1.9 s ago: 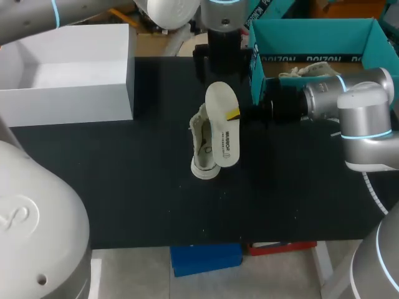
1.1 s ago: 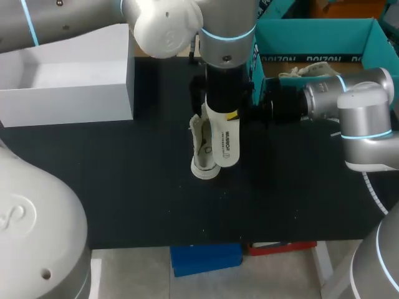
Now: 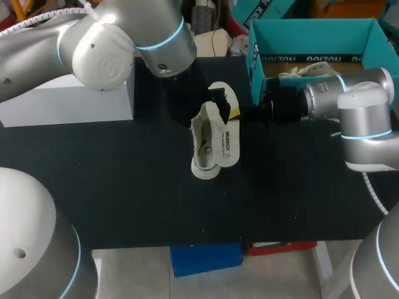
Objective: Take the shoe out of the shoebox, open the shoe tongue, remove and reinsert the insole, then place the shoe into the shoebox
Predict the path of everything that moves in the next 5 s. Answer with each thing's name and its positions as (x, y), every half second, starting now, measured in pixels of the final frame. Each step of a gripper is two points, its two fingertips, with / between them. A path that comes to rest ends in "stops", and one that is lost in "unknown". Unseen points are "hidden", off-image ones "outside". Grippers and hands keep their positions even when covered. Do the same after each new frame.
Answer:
white insole with blue underside: (223, 124) (223, 124) (223, 124) (223, 124) (223, 124) (223, 124) (223, 124) (221, 126) (209, 137) (198, 146) (197, 161)
robot's left gripper: (226, 123)/(194, 126) (222, 123)/(192, 129) (212, 113)/(186, 128) (200, 111)/(186, 135) (195, 118)/(189, 140) (207, 122)/(206, 138) (225, 126)/(225, 129) (226, 126)/(226, 128) (213, 137)/(212, 138) (200, 150)/(199, 151) (202, 164)/(201, 165)
robot's right gripper: (226, 118)/(226, 119) (226, 118)/(226, 119) (226, 118)/(226, 119) (226, 118)/(226, 119) (226, 118)/(226, 119) (226, 118)/(226, 119) (226, 118)/(226, 119) (226, 118)/(226, 119) (236, 110)/(242, 123) (239, 107)/(254, 124) (235, 117)/(254, 128)

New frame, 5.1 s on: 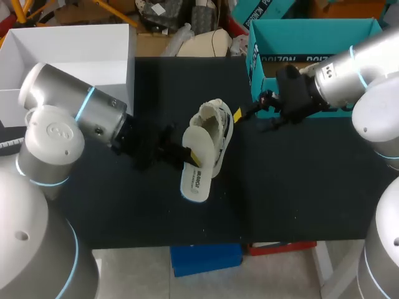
white insole with blue underside: (197, 164) (190, 168) (191, 167) (198, 160) (206, 149) (208, 145) (209, 144) (210, 145) (210, 142) (211, 141) (212, 139)
robot's left gripper: (200, 166)/(199, 167) (193, 168)/(192, 169) (193, 169)/(191, 170) (201, 163)/(200, 164) (208, 153)/(206, 153) (213, 147)/(211, 148) (219, 142)/(201, 154) (207, 158)/(202, 160) (206, 153)/(204, 154) (206, 148)/(204, 149) (208, 147)/(207, 148)
robot's right gripper: (234, 120)/(255, 129) (241, 140)/(266, 146) (243, 142)/(269, 148) stops

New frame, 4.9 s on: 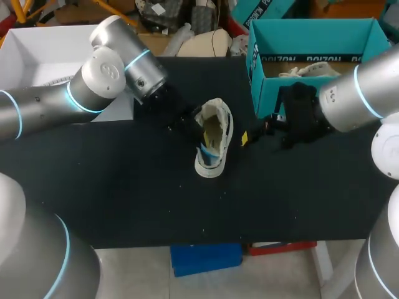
robot's left gripper: (207, 146)/(206, 147) (212, 153)/(210, 154) (215, 162)/(208, 164) (214, 147)/(205, 148) (207, 155)/(207, 155) (208, 161)/(208, 161) (220, 150)/(220, 150) (200, 111)/(200, 111) (216, 102)/(216, 102) (212, 124)/(212, 124) (200, 112)/(199, 113)

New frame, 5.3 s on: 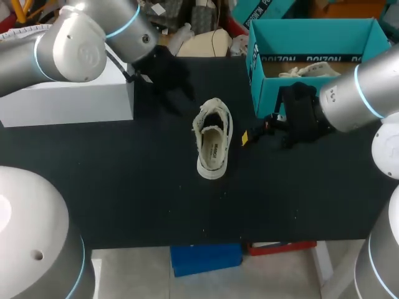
robot's left gripper: (194, 102)/(184, 114) (192, 92)/(177, 117) (164, 90)/(161, 115) (145, 93)/(145, 118) (142, 93)/(141, 118) (145, 89)/(140, 117) stops
robot's right gripper: (244, 142)/(269, 148) (244, 142)/(269, 148) (244, 142)/(269, 148) (244, 142)/(269, 148) (244, 142)/(269, 148) (244, 142)/(269, 148) (241, 137)/(269, 142) (230, 125)/(262, 129) (223, 122)/(252, 122) (220, 125)/(246, 123) (221, 130)/(238, 129)

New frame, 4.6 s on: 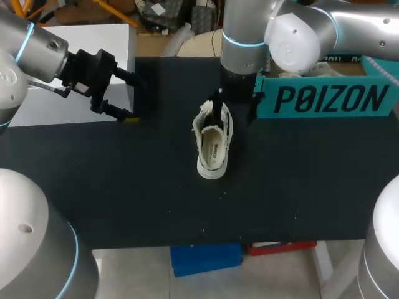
black and white canvas sneaker: (213, 138) (213, 138) (213, 138) (211, 139) (225, 116) (239, 93) (252, 70) (287, 46) (314, 33) (326, 31) (325, 33)
robot's right gripper: (220, 125)/(244, 124) (222, 131)/(236, 130) (218, 137)/(232, 136) (226, 139)/(226, 139) (239, 105)/(239, 104) (250, 66)/(250, 66) (261, 61)/(262, 61) (291, 33)/(291, 33) (322, 25)/(322, 24) (329, 20)/(329, 20) (327, 25)/(327, 25)

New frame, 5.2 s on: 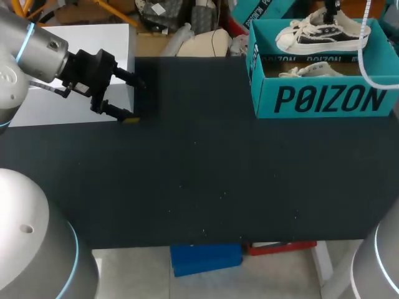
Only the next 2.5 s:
black and white canvas sneaker: (323, 35) (314, 42) (310, 53) (305, 63) stops
robot's right gripper: (325, 26)/(325, 26) (316, 36)/(316, 36) (311, 48)/(311, 48) (308, 58)/(307, 53) (313, 47)/(313, 42) (311, 35)/(311, 28)

